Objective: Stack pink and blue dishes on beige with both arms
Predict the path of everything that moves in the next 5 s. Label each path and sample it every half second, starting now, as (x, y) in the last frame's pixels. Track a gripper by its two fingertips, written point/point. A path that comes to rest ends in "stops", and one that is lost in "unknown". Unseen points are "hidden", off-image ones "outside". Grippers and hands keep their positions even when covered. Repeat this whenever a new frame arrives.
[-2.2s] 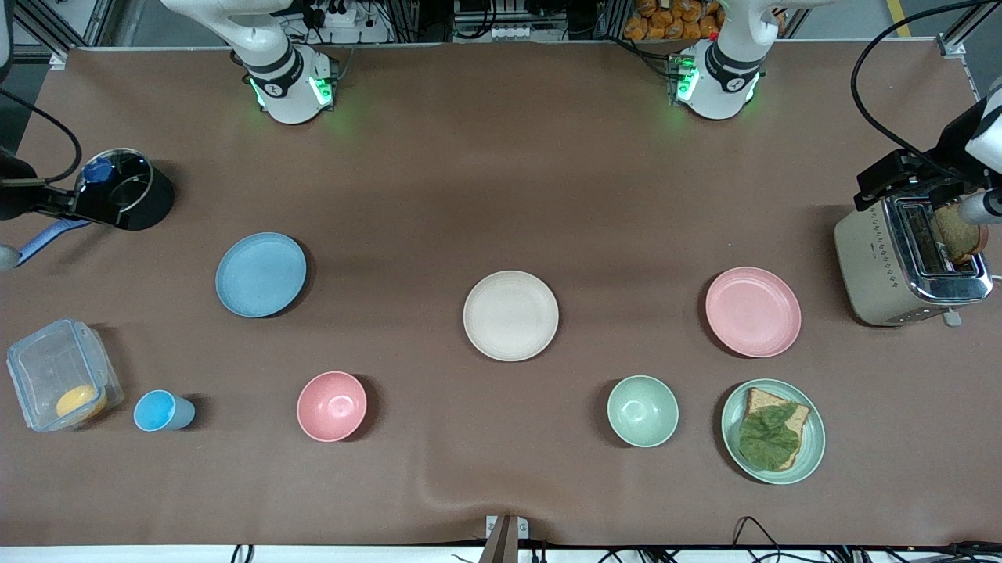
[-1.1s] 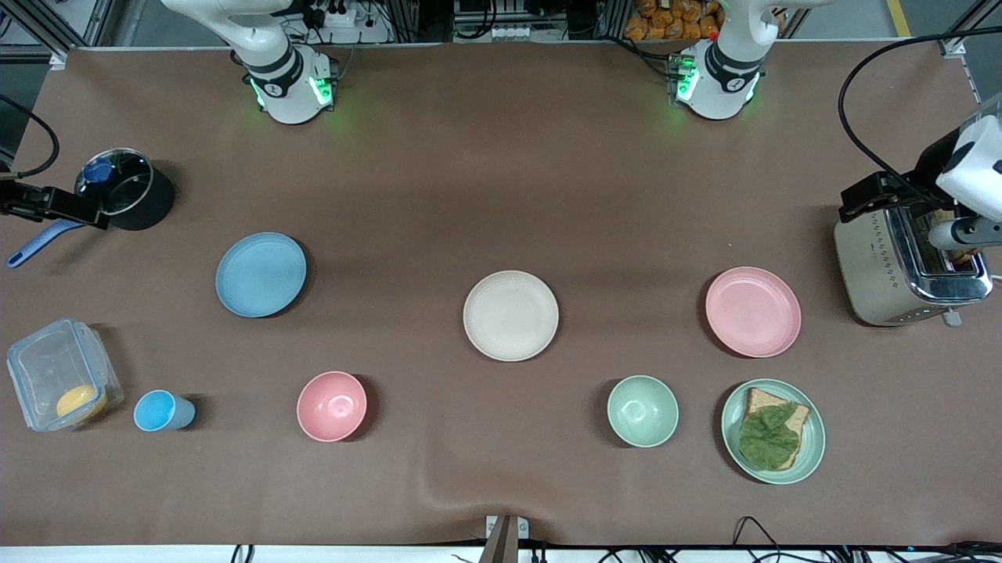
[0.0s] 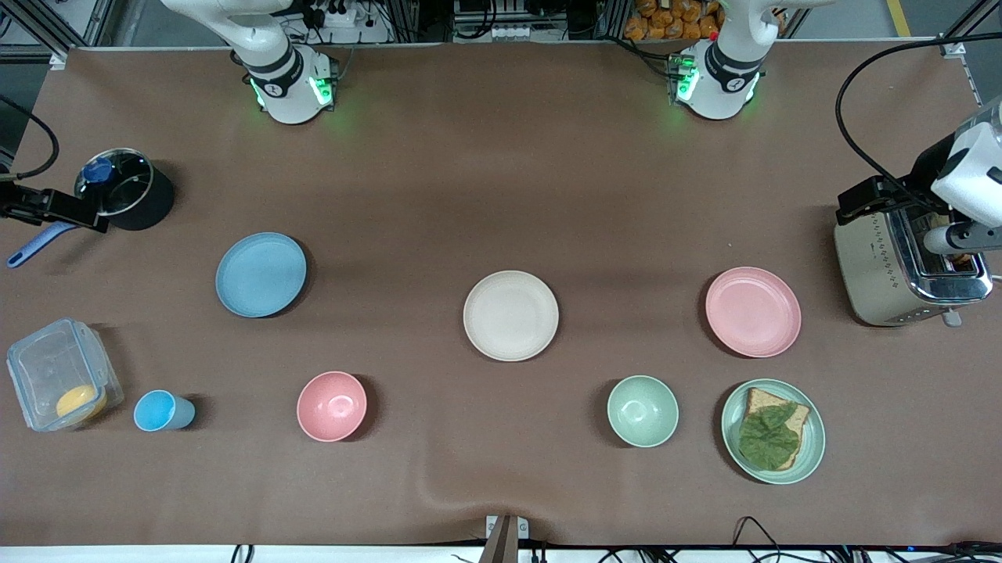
pink plate: (753, 311) (753, 311) (753, 311) (753, 311) (753, 311) (753, 311) (753, 311) (750, 316) (741, 323) (652, 310) (564, 304)
robot's left gripper: (841, 220)/(905, 215) (841, 220)/(906, 215) (843, 224)/(907, 219) (820, 296)/(870, 288) (797, 310)/(839, 301) (782, 312)/(821, 304) (779, 310)/(811, 304) (791, 309)/(798, 308) (788, 316)/(790, 315) (699, 296)/(701, 296) (604, 296)/(606, 296)
robot's right gripper: (45, 220)/(104, 226) (45, 220)/(104, 226) (45, 220)/(105, 226) (46, 220)/(105, 226) (58, 238)/(111, 246) (125, 273)/(165, 280) (164, 279)/(197, 282) (192, 290)/(225, 288) (214, 296)/(241, 287) (229, 295)/(232, 294) (225, 295)/(226, 295)

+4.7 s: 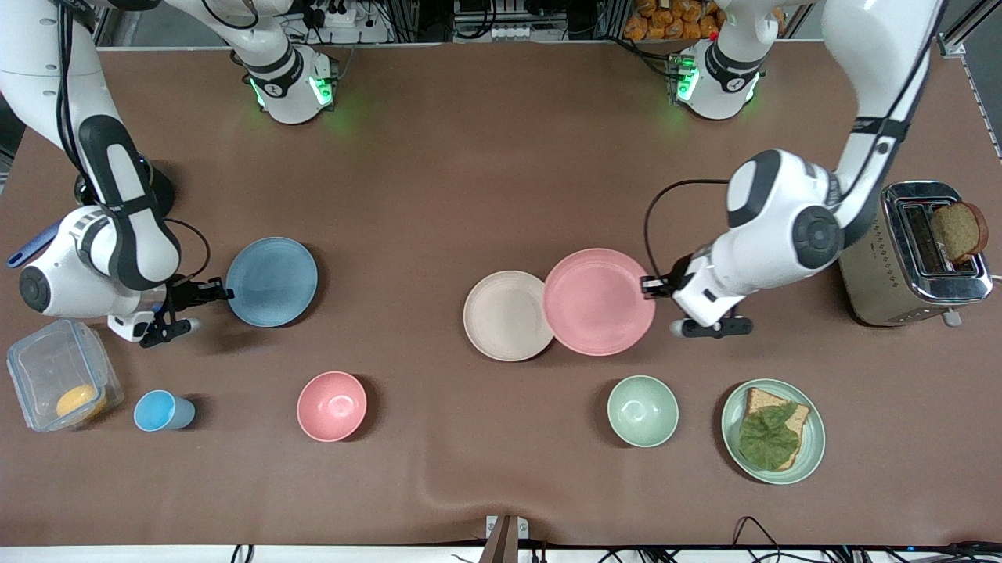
pink plate: (600, 302) (533, 306) (522, 317) (515, 316) (513, 315) (512, 314) (512, 314) (512, 314) (512, 314) (512, 314) hidden
blue plate: (271, 281) (262, 281) (265, 281) (275, 280) (299, 281) (330, 281) (400, 286) (469, 299) (503, 309) (508, 314) (510, 314)
robot's left gripper: (648, 294)/(651, 294) (574, 298)/(577, 298) (562, 310)/(564, 310) (556, 309)/(558, 309) (552, 305)/(554, 305) (542, 308)/(561, 307) (588, 332)/(629, 327) (742, 304)/(791, 295) (807, 250)/(865, 238) (824, 241)/(885, 227) (867, 222)/(934, 210)
robot's right gripper: (230, 294)/(230, 294) (218, 296)/(218, 296) (220, 295)/(221, 295) (227, 292)/(228, 292) (254, 290)/(255, 290) (276, 286)/(277, 286) (351, 285)/(352, 285) (425, 298)/(426, 298) (456, 307)/(457, 307) (462, 312)/(463, 312) (459, 313)/(479, 313)

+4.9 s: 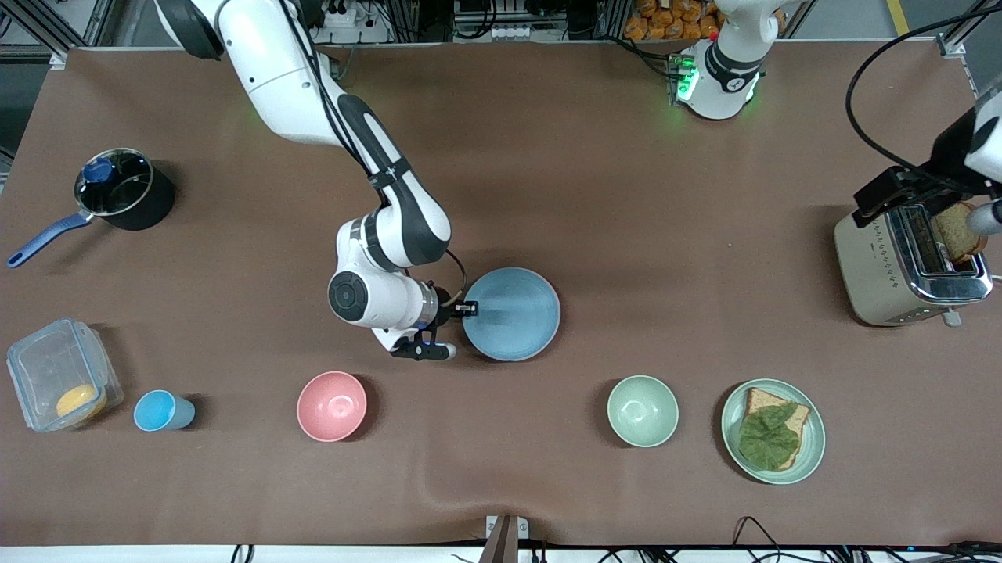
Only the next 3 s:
robot's right gripper: (462, 311)/(475, 311) (410, 314)/(448, 318) (280, 301)/(323, 308) (197, 284)/(246, 291) (104, 253)/(158, 259) (57, 216)/(118, 223) (55, 221)/(115, 228)

